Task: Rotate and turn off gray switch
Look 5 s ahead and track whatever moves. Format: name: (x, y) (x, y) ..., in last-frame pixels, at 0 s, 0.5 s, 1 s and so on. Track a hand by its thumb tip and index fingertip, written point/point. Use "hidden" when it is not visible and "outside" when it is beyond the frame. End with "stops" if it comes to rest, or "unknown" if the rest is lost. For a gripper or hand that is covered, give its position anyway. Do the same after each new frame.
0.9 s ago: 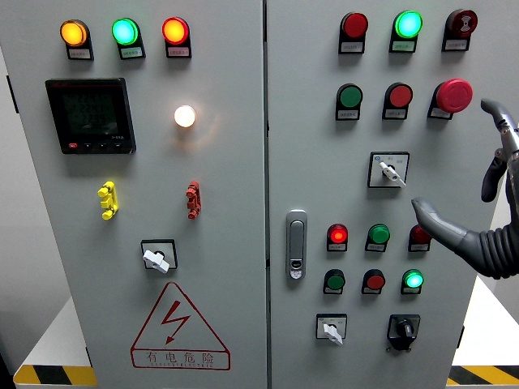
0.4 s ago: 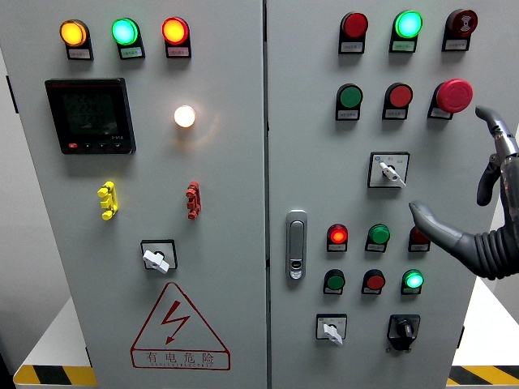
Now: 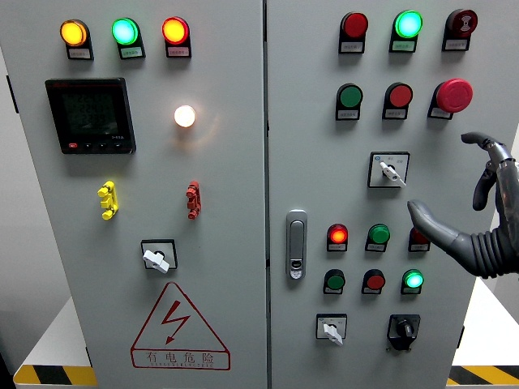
gray five-fingered robot hand: (410, 203)/(463, 138) (396, 206)/(439, 174) (386, 205)/(426, 186) (378, 198)/(417, 183) (373, 195)/(411, 181) (369, 194)/(407, 181) (367, 193)/(406, 182) (364, 191)/(404, 182) (362, 190)/(402, 181) (364, 186)/(401, 181) (371, 178)/(400, 181)

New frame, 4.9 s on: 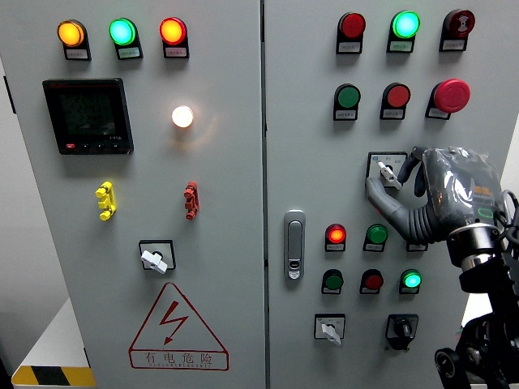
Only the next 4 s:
gray five-fingered robot hand: (370, 179)/(400, 181) (377, 174)/(401, 181) (382, 171)/(401, 183) (384, 170)/(401, 184) (385, 169)/(400, 186) (388, 168)/(401, 185) (401, 162)/(410, 173) (418, 165)/(427, 157) (427, 173)/(438, 145)

